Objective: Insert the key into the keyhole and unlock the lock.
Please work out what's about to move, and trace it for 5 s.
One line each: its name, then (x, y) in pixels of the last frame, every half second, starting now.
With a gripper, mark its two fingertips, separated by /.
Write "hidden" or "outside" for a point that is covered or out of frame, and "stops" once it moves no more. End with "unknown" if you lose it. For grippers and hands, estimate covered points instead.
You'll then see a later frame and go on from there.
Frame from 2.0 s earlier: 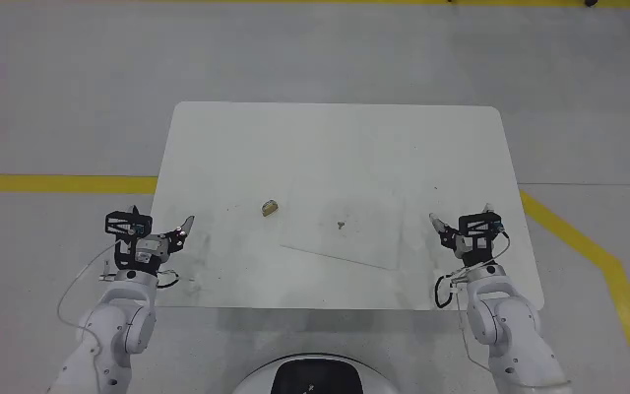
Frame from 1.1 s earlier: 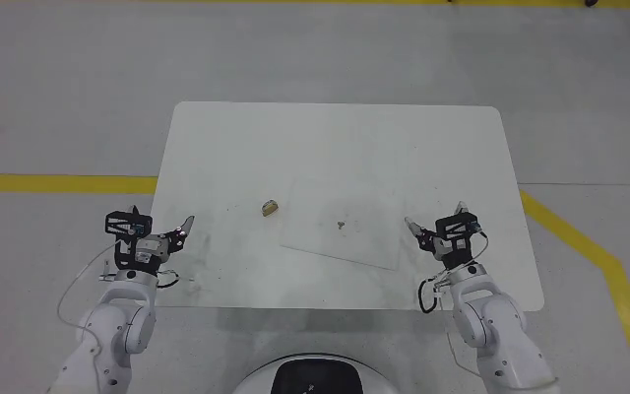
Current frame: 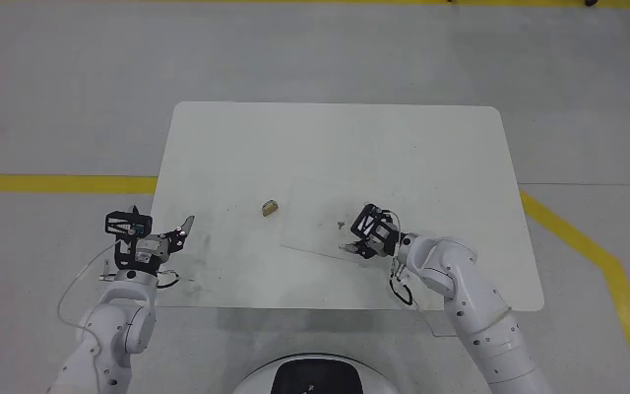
small silver key: (341, 225) (342, 225) (344, 218) (355, 205) (375, 199) (379, 199) (377, 200) (369, 204) (360, 208) (357, 210) (355, 210)
robot's left gripper: (131, 209)/(196, 219) (131, 209)/(196, 219) (131, 209)/(196, 219) (131, 209)/(196, 219) (131, 209)/(196, 219) (144, 199)/(213, 215) (253, 187)/(298, 228) (263, 187)/(287, 229) (317, 196)/(314, 224) (336, 203)/(342, 223) (347, 202)/(353, 214)
robot's right gripper: (339, 249)/(368, 205) (335, 234)/(346, 216) (340, 221)/(340, 220) (353, 205)/(353, 205) (380, 196)/(381, 196) (382, 197)/(382, 197) (382, 197)/(382, 197) (363, 209)/(363, 208) (361, 207)/(361, 207) (358, 209)/(358, 209) (355, 209)/(355, 209)

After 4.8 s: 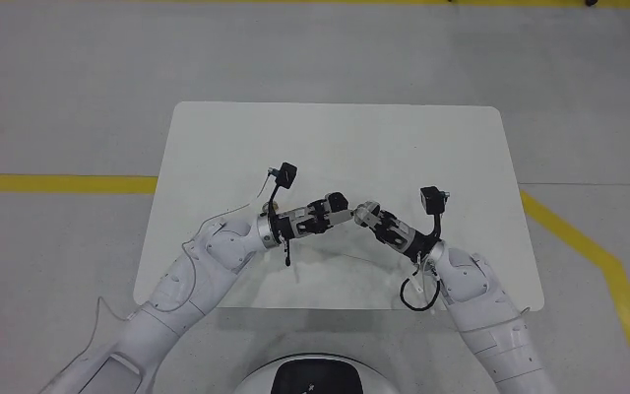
small silver key: (355, 211) (354, 210) (352, 207) (350, 204) (342, 212) (345, 233) (345, 233) (344, 233) (350, 219) stops
robot's left gripper: (345, 201)/(350, 216) (349, 203)/(354, 213) (353, 209)/(354, 210) (344, 202)/(344, 202) (335, 209)/(336, 210) (340, 230)/(340, 231) (339, 229)/(340, 229) (339, 229)/(339, 229) (301, 206)/(316, 243) (227, 194)/(259, 237) (249, 188)/(280, 228)
robot's right gripper: (357, 209)/(357, 209) (356, 208)/(356, 208) (357, 207)/(357, 207) (354, 210)/(354, 210) (355, 220)/(357, 209) (347, 240)/(351, 219) (344, 234)/(345, 226) (343, 233)/(343, 233) (353, 220)/(353, 220) stops

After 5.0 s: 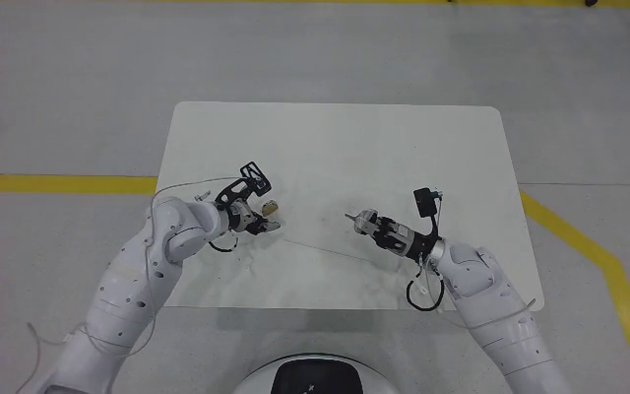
small silver key: (351, 218) (351, 218) (351, 218) (351, 218) (353, 215) (346, 207) (339, 200) (332, 208) (325, 219) (340, 203) (345, 197)
brass padlock: (270, 208) (271, 208) (271, 207) (266, 202) (266, 205) (290, 213) (313, 224) (319, 230) (316, 234) (305, 216) (303, 215)
robot's left gripper: (249, 188)/(280, 228) (268, 203)/(276, 213) (269, 207)/(270, 208) (261, 188)/(261, 188) (254, 201)/(254, 202) (284, 210)/(284, 211) (305, 218)/(305, 218) (314, 223)/(314, 223) (312, 222)/(312, 222) (301, 205)/(300, 205) (304, 209)/(304, 209)
robot's right gripper: (354, 219)/(354, 219) (354, 219)/(354, 219) (354, 219)/(354, 219) (354, 219)/(354, 219) (354, 219)/(354, 219) (354, 202)/(355, 202) (346, 198)/(346, 198) (335, 206)/(335, 206) (325, 223)/(325, 223) (343, 205)/(343, 204) (350, 198)/(350, 198)

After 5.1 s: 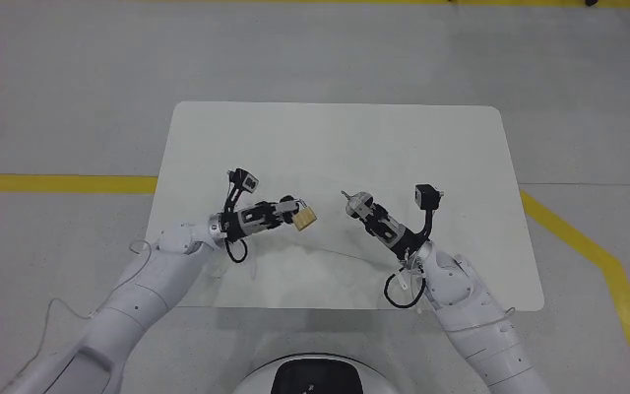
small silver key: (346, 196) (346, 196) (359, 179) (376, 161) (369, 171) (355, 188) (342, 201) (332, 203) (321, 204) (313, 205) (311, 208)
brass padlock: (302, 215) (292, 202) (290, 199) (300, 211) (300, 210) (297, 206) (295, 203) stops
robot's left gripper: (298, 204)/(298, 204) (290, 196)/(289, 195) (288, 192)/(288, 192) (301, 210)/(300, 210) (301, 208)/(301, 207) (295, 199)/(295, 198) stops
robot's right gripper: (350, 198)/(350, 198) (350, 198)/(350, 198) (355, 190)/(355, 190) (376, 166)/(376, 165) (384, 159)/(384, 159) (363, 185)/(363, 184) (346, 204)/(347, 204) (341, 211)/(341, 210) (320, 212)/(320, 212) (315, 208)/(315, 207) (314, 208)/(314, 207)

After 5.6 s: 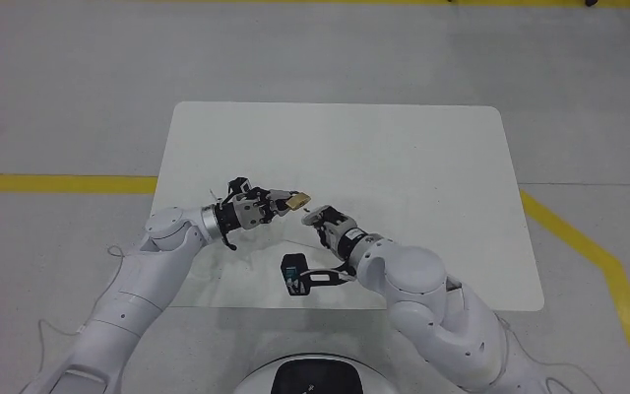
small silver key: (308, 212) (307, 210) (306, 210) (304, 212) (303, 212) (303, 212) (302, 212) (301, 211) (298, 208) (295, 205) (294, 200)
brass padlock: (297, 200) (297, 201) (298, 203) (299, 204) (299, 204) (298, 205) (297, 203) (295, 201) (291, 197) (288, 194) (285, 189)
robot's left gripper: (292, 196)/(292, 195) (293, 198)/(293, 197) (294, 200)/(294, 199) (294, 201)/(294, 200) (295, 202)/(295, 202) (295, 202)/(295, 201) (294, 200)/(294, 199) (293, 196)/(292, 196) (293, 199)/(293, 198) (293, 200)/(293, 200) (282, 185)/(282, 185)
robot's right gripper: (310, 215)/(310, 214) (309, 212)/(309, 211) (308, 212)/(308, 211) (306, 213)/(305, 212) (304, 214)/(304, 214) (305, 220)/(301, 206) (299, 227)/(298, 216) (302, 239)/(302, 238) (302, 231)/(302, 231) (301, 231)/(301, 230) (320, 254)/(317, 206)

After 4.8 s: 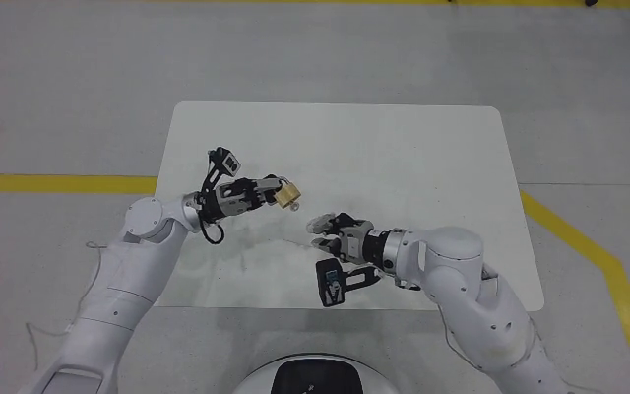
small silver key: (293, 204) (294, 195) (302, 197) (300, 194) (299, 195) (300, 196) (304, 194) (309, 196) (312, 197) (306, 198) (302, 199)
brass padlock: (285, 192) (285, 183) (291, 185) (290, 183) (291, 183) (291, 183) (292, 184) (295, 186) (297, 187) (292, 188) (288, 189)
robot's left gripper: (282, 184)/(281, 184) (279, 175)/(279, 175) (284, 176)/(284, 176) (281, 172)/(281, 172) (283, 174)/(283, 174) (284, 174)/(284, 174) (285, 177)/(285, 177) (284, 177)/(284, 177) (285, 178)/(285, 178) (270, 168)/(270, 168) (298, 195)/(298, 195)
robot's right gripper: (313, 243)/(310, 217) (324, 262)/(320, 199) (300, 225)/(314, 183) (303, 203)/(308, 186) (299, 206)/(302, 190) (299, 199)/(299, 198) (301, 195)/(302, 194) (305, 197)/(306, 196) (309, 197)/(310, 195) (305, 230)/(333, 165) (348, 210)/(390, 149)

